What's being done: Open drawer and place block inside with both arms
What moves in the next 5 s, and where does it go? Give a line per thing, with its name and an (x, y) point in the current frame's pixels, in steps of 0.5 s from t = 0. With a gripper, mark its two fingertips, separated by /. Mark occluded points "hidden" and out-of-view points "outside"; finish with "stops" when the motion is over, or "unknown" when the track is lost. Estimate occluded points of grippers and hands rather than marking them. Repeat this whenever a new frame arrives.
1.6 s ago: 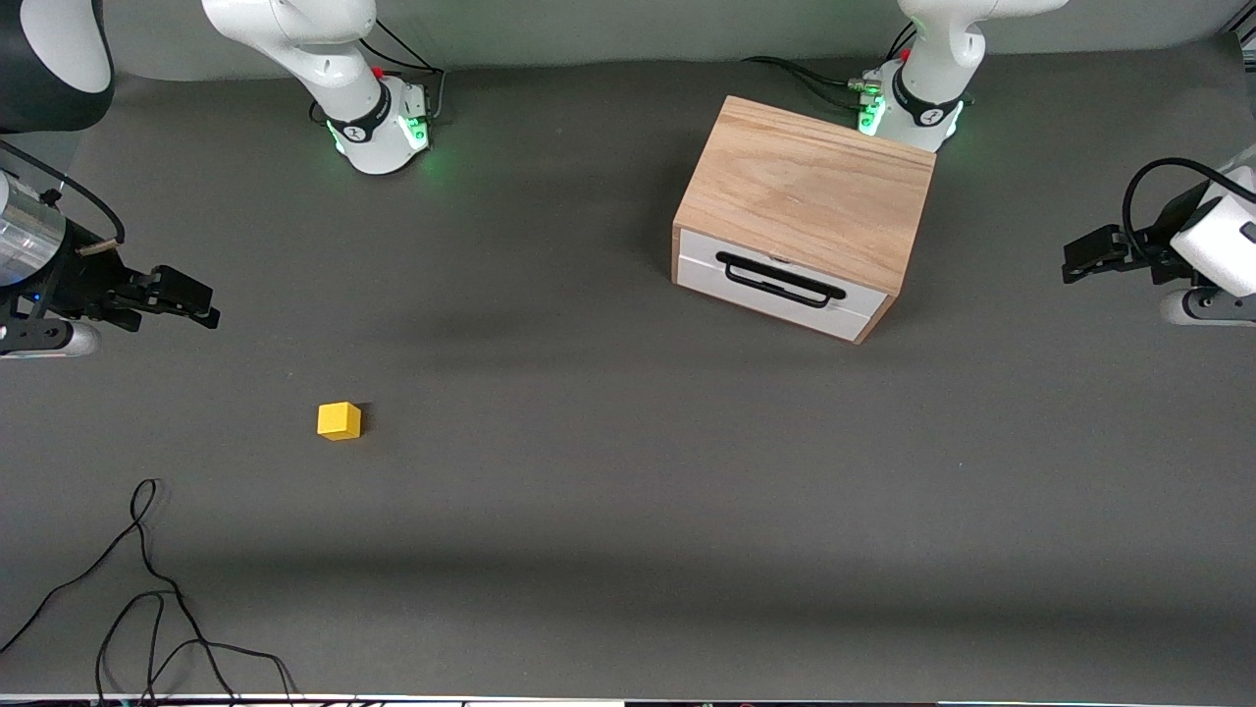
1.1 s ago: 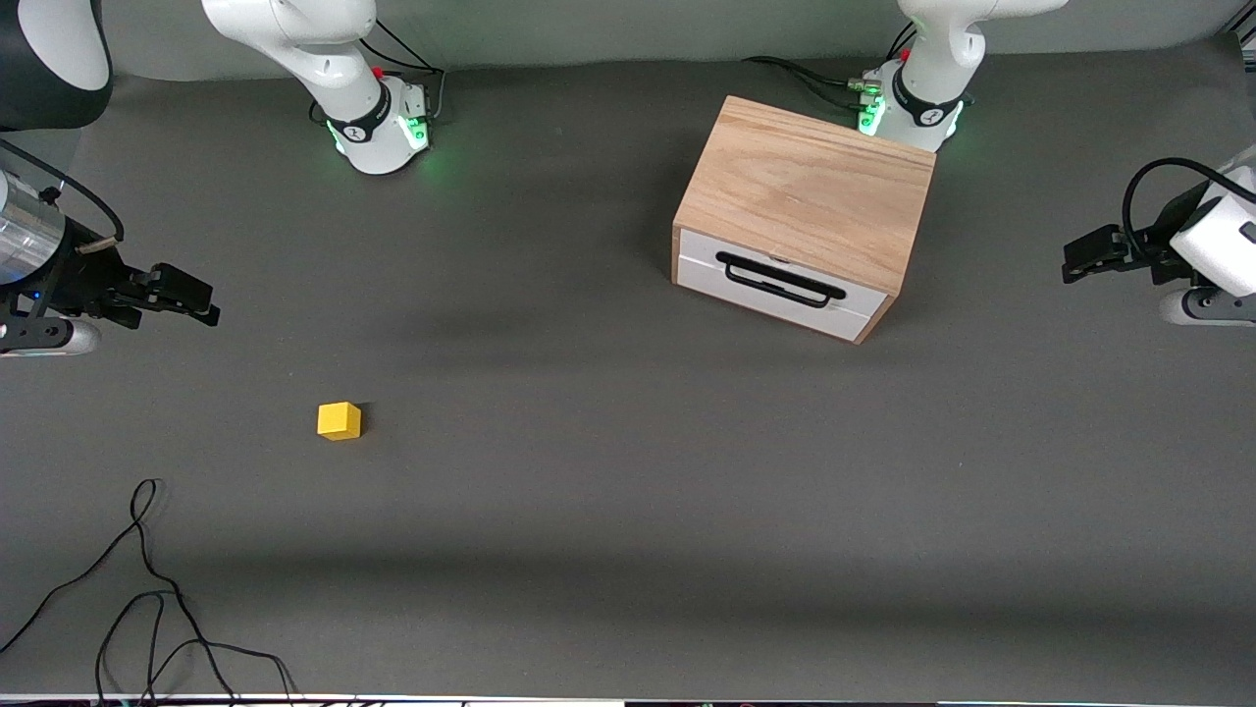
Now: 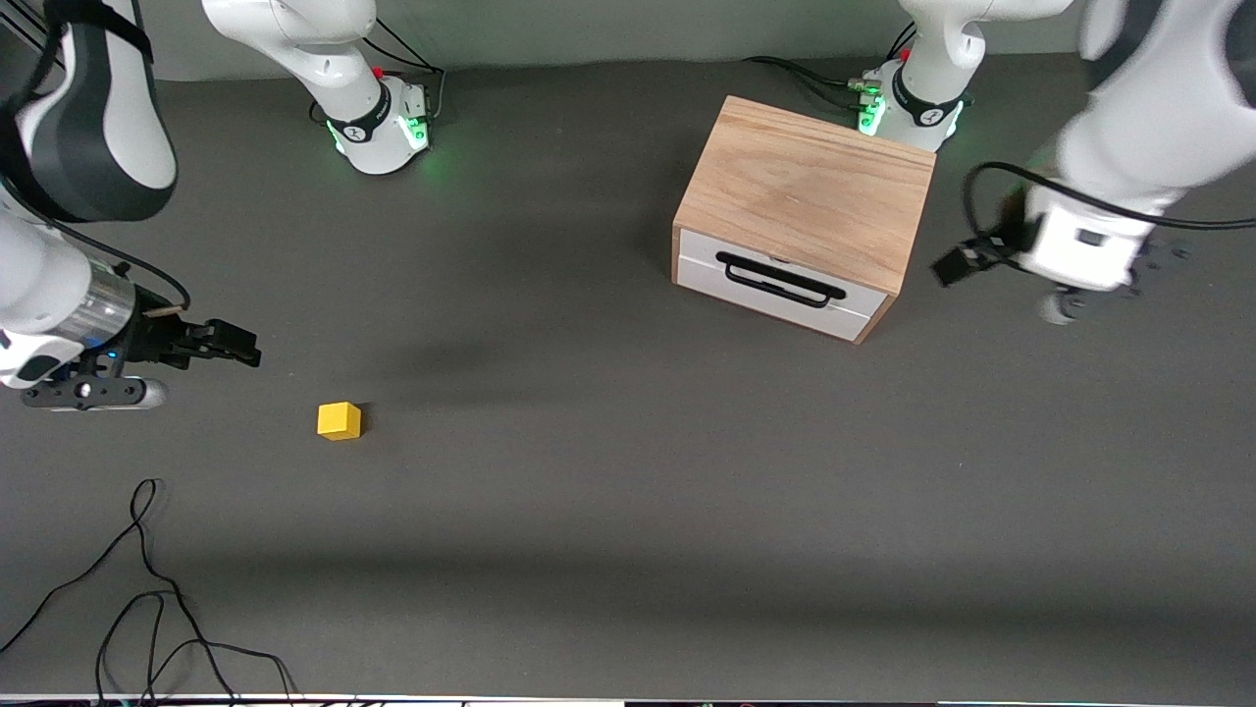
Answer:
white-fronted wooden drawer: (795, 232) (795, 232) (795, 232) (795, 232) (795, 232) (795, 232) (795, 232) (794, 234) (787, 254) (778, 280) (772, 300)
robot's left gripper: (951, 280)/(1021, 248) (818, 255)/(863, 200) (787, 284)/(818, 224) (778, 340)/(802, 284) (775, 342)/(795, 288) (763, 336)/(783, 283) (762, 339)/(782, 288) (760, 344)/(780, 292) (751, 368)/(773, 317) (740, 405)/(762, 353) (736, 420)/(758, 368)
robot's right gripper: (189, 361)/(254, 360) (219, 379)/(279, 375) (240, 395)/(297, 392) (266, 419)/(320, 414) (291, 430)/(342, 424) (308, 431)/(357, 424) (316, 429)/(365, 422) (320, 431)/(365, 423) (327, 432)/(361, 426) stops

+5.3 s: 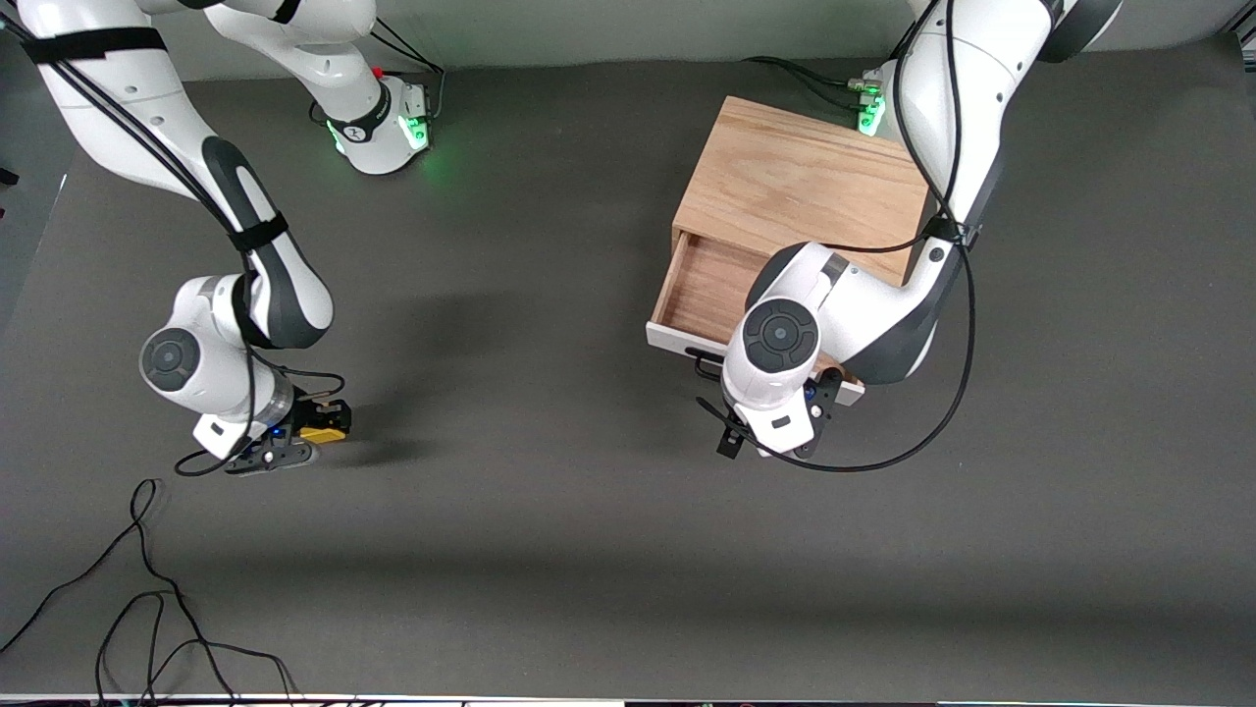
yellow block: (324, 424) (293, 416) (361, 355) (534, 322) (666, 302) (729, 303) (735, 305) stops
robot's left gripper: (732, 441)/(754, 388) (745, 450)/(769, 393) (909, 409)/(955, 351) (1059, 351)/(1126, 312) (1089, 303)/(1164, 279) (1078, 300)/(1157, 286) (1077, 296)/(1159, 289) (1066, 294)/(1148, 290) stops
robot's right gripper: (314, 434)/(343, 428) (284, 425)/(318, 421) (355, 366)/(396, 365) (519, 316)/(560, 320) (669, 307)/(707, 312) (712, 314)/(745, 322) (723, 308)/(753, 318) (724, 304)/(754, 314) (715, 300)/(766, 318) (703, 305)/(760, 325) (584, 330)/(650, 348)

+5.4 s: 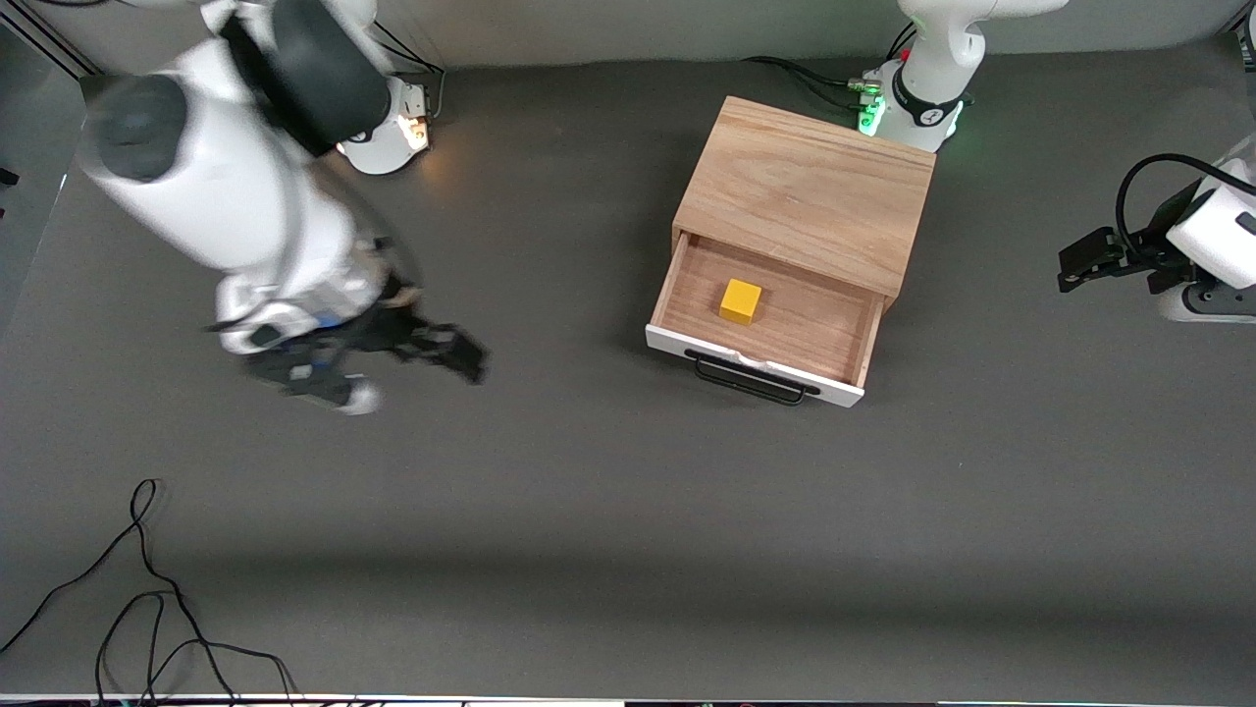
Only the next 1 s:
robot's right gripper: (419, 358)/(483, 377) (203, 353)/(267, 369) (147, 325)/(215, 330)

